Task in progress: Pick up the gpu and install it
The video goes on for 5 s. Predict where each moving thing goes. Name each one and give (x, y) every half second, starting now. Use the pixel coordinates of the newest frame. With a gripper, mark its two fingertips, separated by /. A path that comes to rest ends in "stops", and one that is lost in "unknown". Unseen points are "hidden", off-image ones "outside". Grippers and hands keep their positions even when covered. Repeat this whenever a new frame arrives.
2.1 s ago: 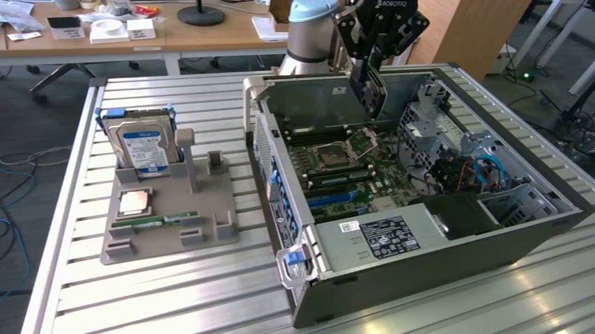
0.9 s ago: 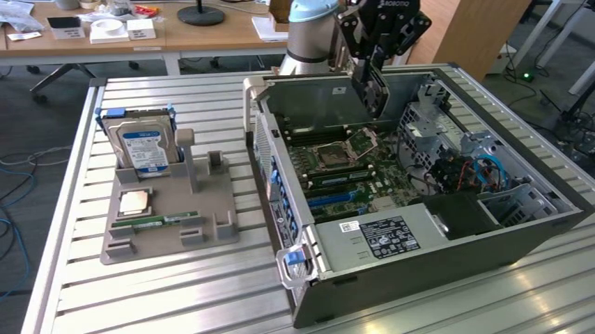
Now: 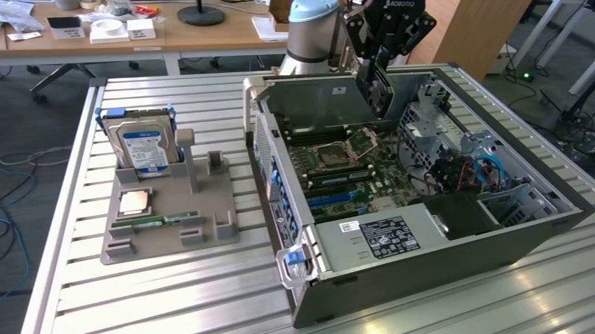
graphics card: (370, 81) (371, 81) (374, 81) (377, 81) (380, 81) (384, 80) (388, 79) (393, 79) (399, 78) (405, 78) (411, 77)
gripper: (375, 76)/(365, 77) (375, 76)/(365, 77) (378, 76)/(368, 77) (383, 76)/(373, 76) (386, 75)/(376, 76) (387, 75)/(377, 76) (392, 75)/(382, 76) (399, 74)/(390, 75) (407, 74)/(397, 74) (414, 73)/(404, 74) (419, 73)/(410, 74)

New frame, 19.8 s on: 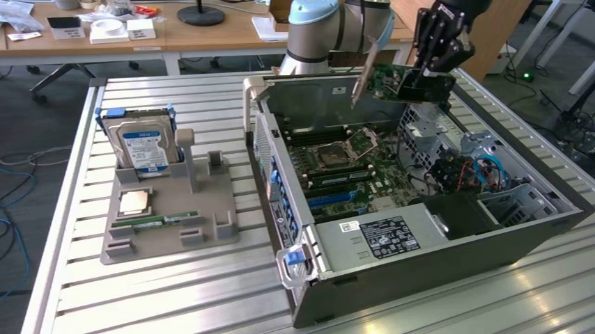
graphics card: (405, 83) (405, 84) (405, 84) (405, 86) (404, 88) (402, 91) (400, 94) (398, 98) (397, 102) (397, 106) (396, 109)
gripper: (415, 78)/(419, 84) (415, 78)/(419, 84) (415, 79)/(419, 85) (415, 79)/(419, 85) (413, 82)/(418, 88) (412, 85)/(417, 91) (410, 88)/(415, 94) (408, 91)/(412, 97) (406, 94)/(411, 100) (407, 97)/(412, 103) (407, 101)/(411, 107)

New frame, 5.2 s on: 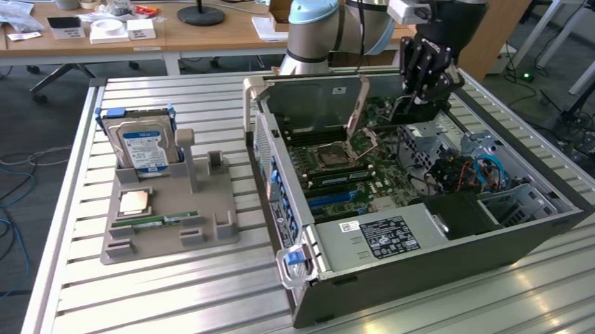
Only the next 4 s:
graphics card: (395, 110) (392, 114) (390, 117) (389, 118) (389, 119) (389, 120) (388, 123) (387, 126) (386, 129)
gripper: (406, 103)/(411, 109) (402, 107)/(407, 114) (400, 110)/(404, 116) (399, 111)/(404, 118) (399, 113)/(404, 119) (399, 114)/(404, 121) (399, 116)/(404, 122) (398, 119)/(402, 126) (396, 122)/(401, 129)

